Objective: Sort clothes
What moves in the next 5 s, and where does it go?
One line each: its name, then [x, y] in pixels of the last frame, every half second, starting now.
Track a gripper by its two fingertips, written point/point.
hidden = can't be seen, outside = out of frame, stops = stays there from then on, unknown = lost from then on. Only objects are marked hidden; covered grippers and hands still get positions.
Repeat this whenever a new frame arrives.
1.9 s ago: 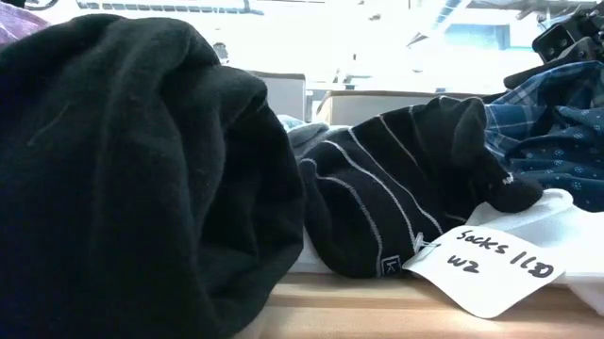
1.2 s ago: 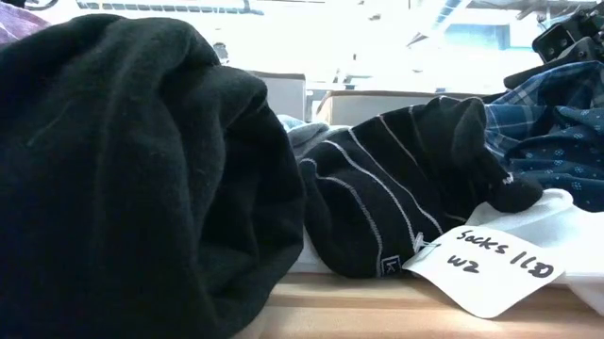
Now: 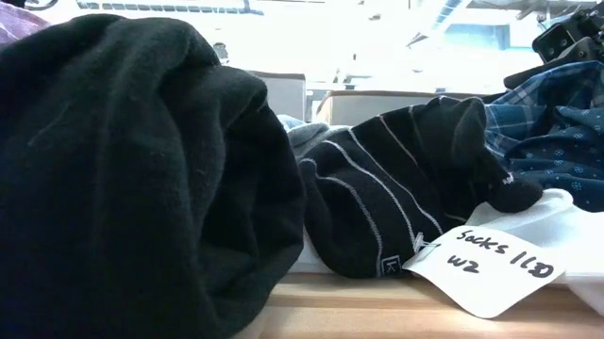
right gripper: [481, 100]/[505, 82] [481, 100]/[505, 82] [481, 100]/[505, 82] [481, 100]/[505, 82] [481, 100]/[505, 82] [481, 100]/[505, 82] [481, 100]/[505, 82] [481, 100]/[505, 82] [480, 85]/[506, 64] [478, 48]/[509, 18] [481, 19]/[518, 0]

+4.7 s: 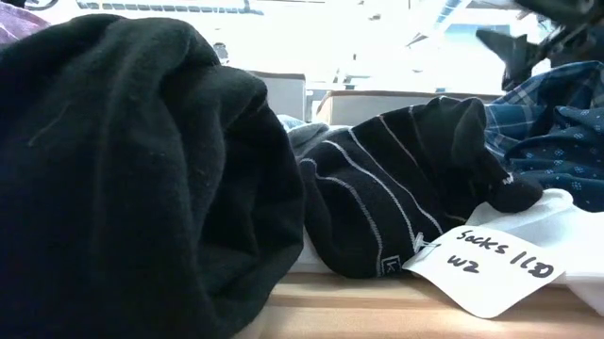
blue plaid shirt: [528, 122] [528, 122] [528, 122] [528, 122] [528, 122] [528, 122] [527, 126] [518, 126] [503, 113] [479, 96] [420, 66]
right gripper: [477, 33]/[510, 0] [484, 10]/[524, 0] outside outside outside [429, 45]/[458, 37] [429, 132]/[464, 125] [420, 178]/[460, 178] [432, 152]/[455, 152] [442, 132]/[451, 132] outside

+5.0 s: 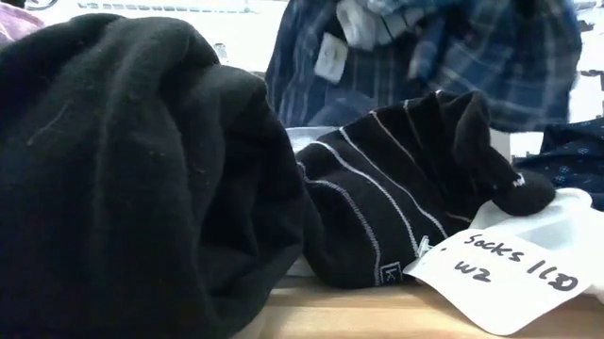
blue plaid shirt: [420, 66] [425, 58] [434, 75] [425, 75] [404, 52] [400, 69] [410, 87] [414, 109] stops
right gripper: outside outside outside outside outside outside [392, 52]/[400, 52] [400, 115]/[407, 115] [393, 96]/[407, 98] [387, 73]/[406, 75] outside

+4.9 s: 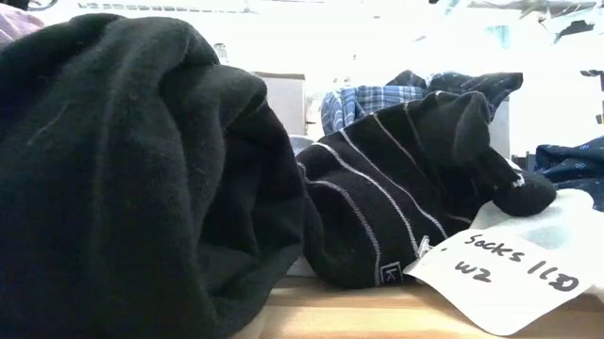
blue plaid shirt: [417, 109] [417, 109] [417, 110] [413, 110] [404, 101] [394, 72] [400, 71] [395, 102] [390, 111] stops
fabric bin with brown trim: [415, 151] [415, 151] [415, 151] [413, 150] [408, 148] [402, 144] stops
right gripper: outside [415, 99]/[453, 104] [401, 130]/[439, 140] [382, 137]/[406, 147] [368, 118]/[376, 122] outside outside [388, 104]/[396, 105] [401, 141]/[411, 143] [375, 110]/[397, 116] [412, 100]/[436, 106]
left gripper: outside outside outside outside [53, 82]/[86, 63] [58, 89]/[91, 71] [63, 89]/[96, 70] [71, 86]/[104, 67] [71, 89]/[104, 71] [75, 86]/[108, 67] [75, 88]/[109, 69]

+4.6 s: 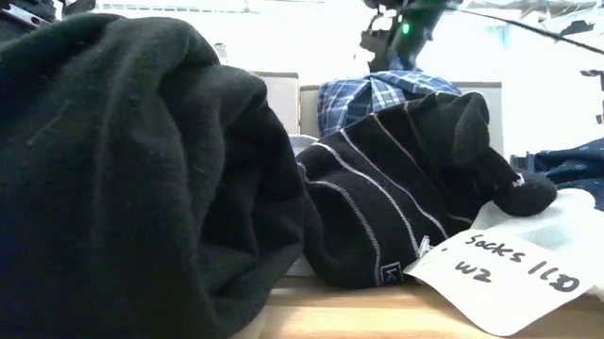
blue plaid shirt: [390, 111] [390, 111] [390, 111] [387, 108] [383, 103] [361, 60] [362, 67] [370, 80] stops
right gripper: [370, 104]/[394, 111] [422, 99]/[446, 105] [475, 94]/[498, 99] [456, 99]/[474, 103] [391, 109]/[400, 114] [355, 46]/[363, 50] [364, 54]/[372, 56] [375, 113]/[383, 115] [377, 135]/[389, 140] [377, 110]/[397, 120] [369, 104]/[388, 112]

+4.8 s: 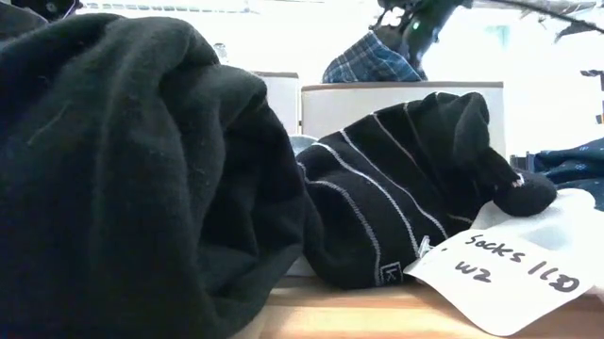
blue plaid shirt: [372, 75] [368, 81] [365, 87] [361, 85] [361, 85] hidden hidden hidden hidden hidden hidden
fabric bin with brown trim: [404, 145] [400, 146] [395, 147] [394, 146] [394, 146] [394, 146] [419, 146] [423, 146] [427, 146] stops
light grey garment: [304, 169] [304, 169] [304, 169] [304, 169] [304, 169] [304, 169] [304, 169] [306, 168] [309, 166] [311, 164] [321, 160]
right gripper: [370, 99]/[392, 108] [367, 111]/[383, 117] [364, 122]/[374, 126] [359, 118]/[366, 121] [361, 113]/[372, 117] [368, 165]/[379, 168] [368, 155]/[392, 160] [371, 116]/[387, 112] [374, 78]/[382, 64] [377, 39]/[377, 16] [377, 20]/[382, 0]
left gripper: [80, 89]/[109, 75] [80, 89]/[109, 75] [80, 89]/[109, 75] [80, 89]/[109, 75] [80, 89]/[109, 75] [80, 89]/[109, 75] [80, 89]/[109, 75] [101, 96]/[126, 83] [121, 102]/[143, 91] [142, 108]/[160, 99] [160, 101]/[174, 93]

